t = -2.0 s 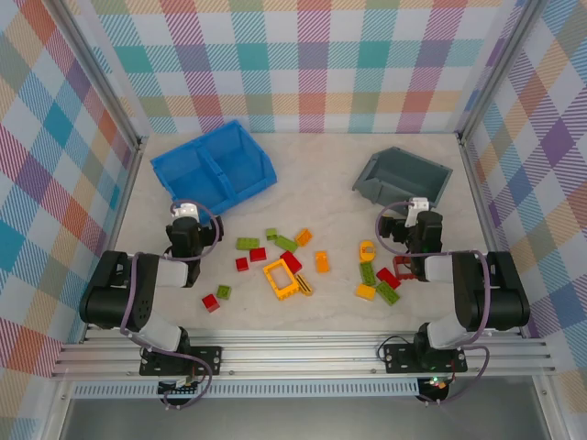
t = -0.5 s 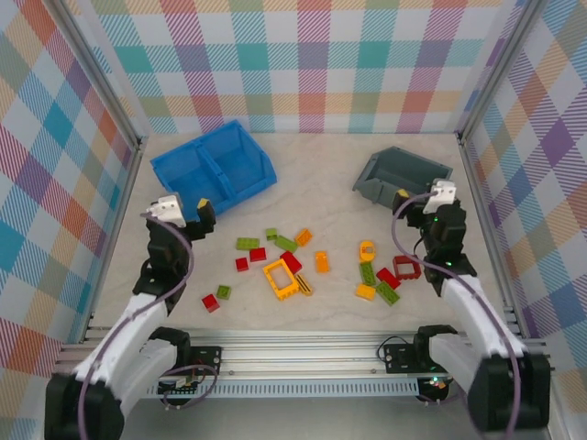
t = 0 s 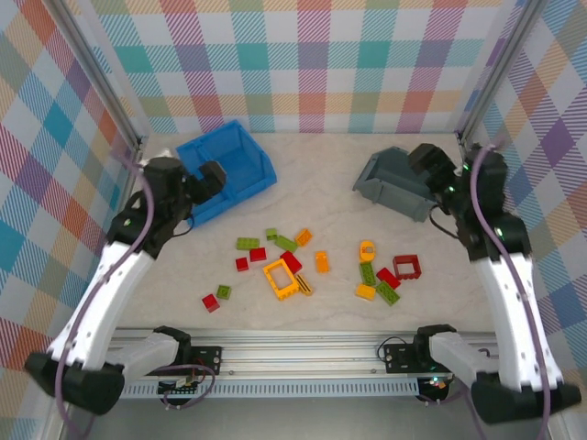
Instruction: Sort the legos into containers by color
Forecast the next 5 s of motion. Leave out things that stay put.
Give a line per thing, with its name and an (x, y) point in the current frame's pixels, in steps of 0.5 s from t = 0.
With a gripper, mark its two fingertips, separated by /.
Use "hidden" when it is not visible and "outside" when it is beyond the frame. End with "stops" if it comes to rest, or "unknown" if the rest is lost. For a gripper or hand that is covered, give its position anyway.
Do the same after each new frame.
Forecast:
blue two-compartment bin: (214, 171) (214, 171) (214, 171) (214, 171) (214, 171) (214, 171) (219, 171) (228, 170) (237, 169) stops
gray bin: (403, 182) (403, 182) (403, 181) (400, 179) (395, 178) (385, 180) (378, 182) (371, 183) (365, 185) stops
robot's left gripper: (184, 189)/(214, 171) (266, 208)/(294, 201) (293, 203)/(323, 202) (291, 205)/(321, 204) (288, 203)/(318, 202) (256, 207)/(284, 201) (206, 182)/(226, 167) (216, 175)/(222, 172) (255, 182)/(255, 182) (232, 173)/(260, 170) (226, 168)/(248, 161)
robot's right gripper: (416, 153)/(438, 180) (404, 184)/(402, 214) (400, 184)/(397, 203) (399, 182)/(398, 199) (399, 188)/(399, 198) (403, 192)/(404, 195) (394, 184)/(397, 186) (391, 185)/(393, 187) (388, 184)/(391, 185) stops

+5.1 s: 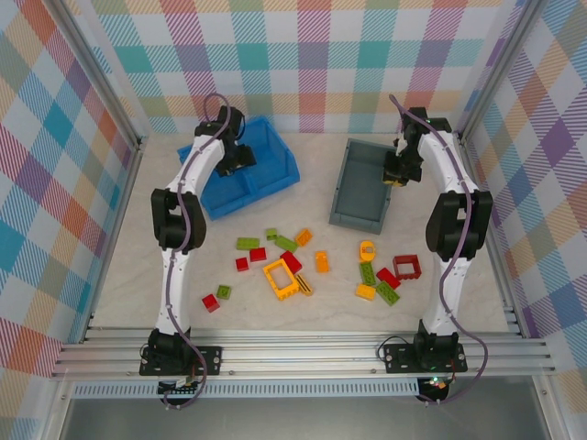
blue two-compartment bin: (238, 168) (239, 171) (258, 175) (277, 179) stops
red window frame lego: (406, 267) (406, 267) (406, 267) (406, 267) (406, 267) (406, 267) (406, 267) (406, 267) (406, 267) (402, 249) (390, 205)
robot's left gripper: (230, 171)/(247, 165) (239, 174)/(245, 173) (273, 187)/(280, 187) (275, 181)/(281, 181) (269, 183)/(275, 183) (270, 185)/(283, 184) (266, 158)/(288, 154) (330, 254)/(353, 265) (346, 275)/(371, 291) (347, 270)/(372, 286) (322, 228)/(350, 235)
robot's right gripper: (387, 182)/(390, 183) (388, 182)/(390, 183) (382, 178)/(384, 178) (378, 176)/(381, 177) (378, 176)/(380, 177) (372, 176)/(378, 177) (386, 159)/(404, 164) (406, 258)/(416, 270) (408, 268)/(414, 282) (410, 274)/(411, 275) (402, 211)/(403, 212)

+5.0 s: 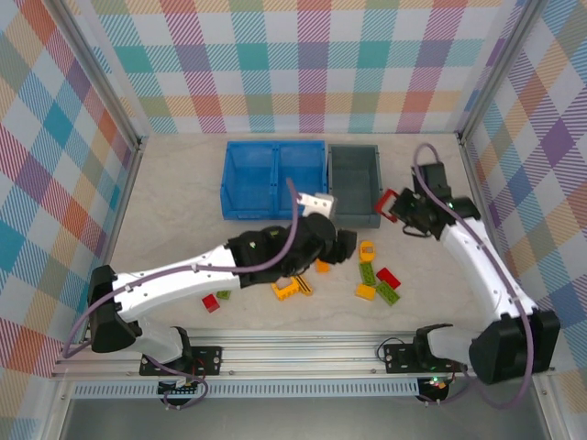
red window frame lego: (390, 205) (353, 176) (346, 180) (345, 181) stops
yellow window frame lego: (281, 280) (281, 280) (281, 280) (281, 280) (281, 280) (276, 278) (272, 276) (256, 226) (252, 166) (255, 173) (251, 182)
robot's left gripper: (321, 227)/(349, 234) (300, 196)/(329, 197) (316, 195)/(344, 196) (315, 205)/(342, 206) (260, 267)/(281, 262) (260, 282)/(275, 276) (263, 277)/(266, 276) (234, 216)/(238, 215) (242, 161)/(244, 161) (247, 168)/(249, 168) (245, 174)/(257, 174)
robot's right gripper: (400, 209)/(402, 210) (362, 176)/(364, 176) (352, 181)/(354, 181) (348, 173)/(359, 174) (336, 213)/(356, 210) (332, 281)/(349, 273) (328, 280)/(345, 274) (304, 250)/(321, 244) (276, 216)/(296, 210) (272, 217)/(292, 211) (293, 224)/(314, 221)

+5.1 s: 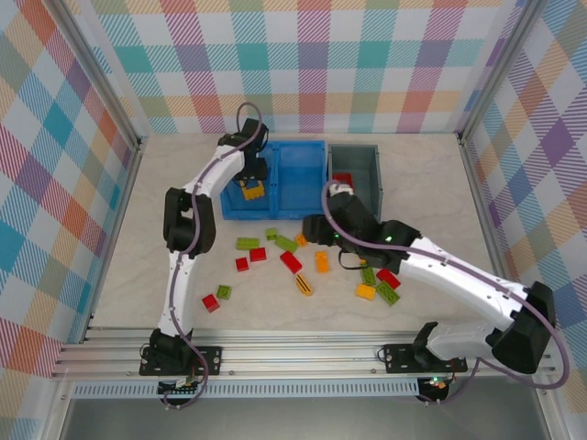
long green lego brick: (367, 273) (367, 273) (367, 273) (367, 273) (367, 273) (367, 273) (363, 272) (351, 264) (326, 235) (300, 206) (294, 201)
robot's left gripper: (244, 175)/(258, 175) (287, 194)/(307, 195) (322, 273)/(342, 280) (321, 267)/(341, 274) (319, 264)/(339, 271) (302, 265)/(323, 269) (299, 266)/(319, 270) (279, 257)/(301, 259) (251, 244)/(276, 244) (248, 246)/(273, 246) (238, 249)/(262, 248)
robot's right gripper: (308, 222)/(329, 222) (386, 275)/(408, 290) (381, 274)/(404, 293) (372, 273)/(396, 293) (354, 259)/(379, 267) (354, 265)/(376, 266) (356, 269)/(369, 269) (339, 250)/(349, 250) (293, 196)/(302, 196) (290, 190)/(302, 190) (286, 163)/(303, 163)

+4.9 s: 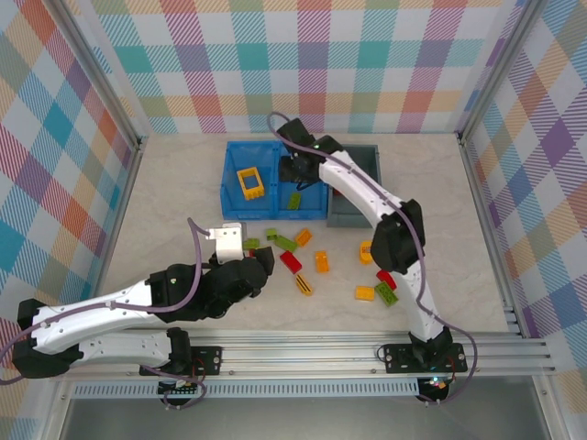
yellow lego with black stripes: (304, 285) (304, 285) (304, 285) hidden hidden (255, 195) (257, 203) stops
robot's left gripper: (241, 249)/(265, 248) (256, 261)/(276, 257) (291, 290)/(311, 282) (300, 286)/(304, 284) (244, 217)/(249, 214) (248, 193)/(253, 191) (247, 201)/(259, 198) (237, 187)/(255, 182) (317, 278)/(336, 287) (335, 287)/(355, 296) (336, 282)/(358, 292)
robot's right gripper: (286, 175)/(302, 175) (316, 198)/(337, 196) (353, 277)/(373, 276) (350, 279)/(369, 279) (326, 266)/(344, 264) (290, 235)/(309, 231) (294, 239)/(314, 235) (295, 235)/(316, 232) (383, 266)/(408, 287) (378, 267)/(400, 289) (382, 270)/(397, 283)

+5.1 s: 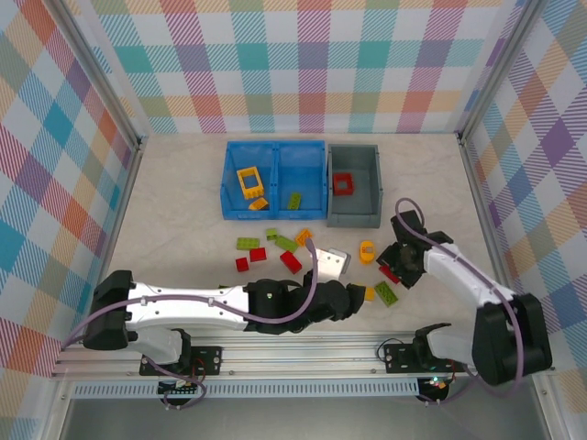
long red lego brick: (391, 272) (353, 195) (353, 203) (353, 209) hidden (352, 209) stops
robot's left gripper: (335, 277)/(359, 287) (322, 240)/(353, 248) (320, 241)/(350, 249) (319, 243)/(348, 250) (269, 240)/(296, 240) (262, 252)/(287, 253) (303, 254)/(327, 252) (310, 261)/(327, 261) (301, 244)/(311, 243) (239, 199)/(248, 198) (240, 201)/(252, 200)
robot's right gripper: (384, 264)/(399, 277) (350, 194)/(369, 199) (345, 200)/(365, 204) (340, 196)/(362, 199) (336, 184)/(356, 185) (331, 267)/(347, 261) (357, 282)/(378, 277) (357, 280)/(378, 275) (344, 277)/(362, 272) (241, 257)/(260, 243) (239, 250)/(259, 237)

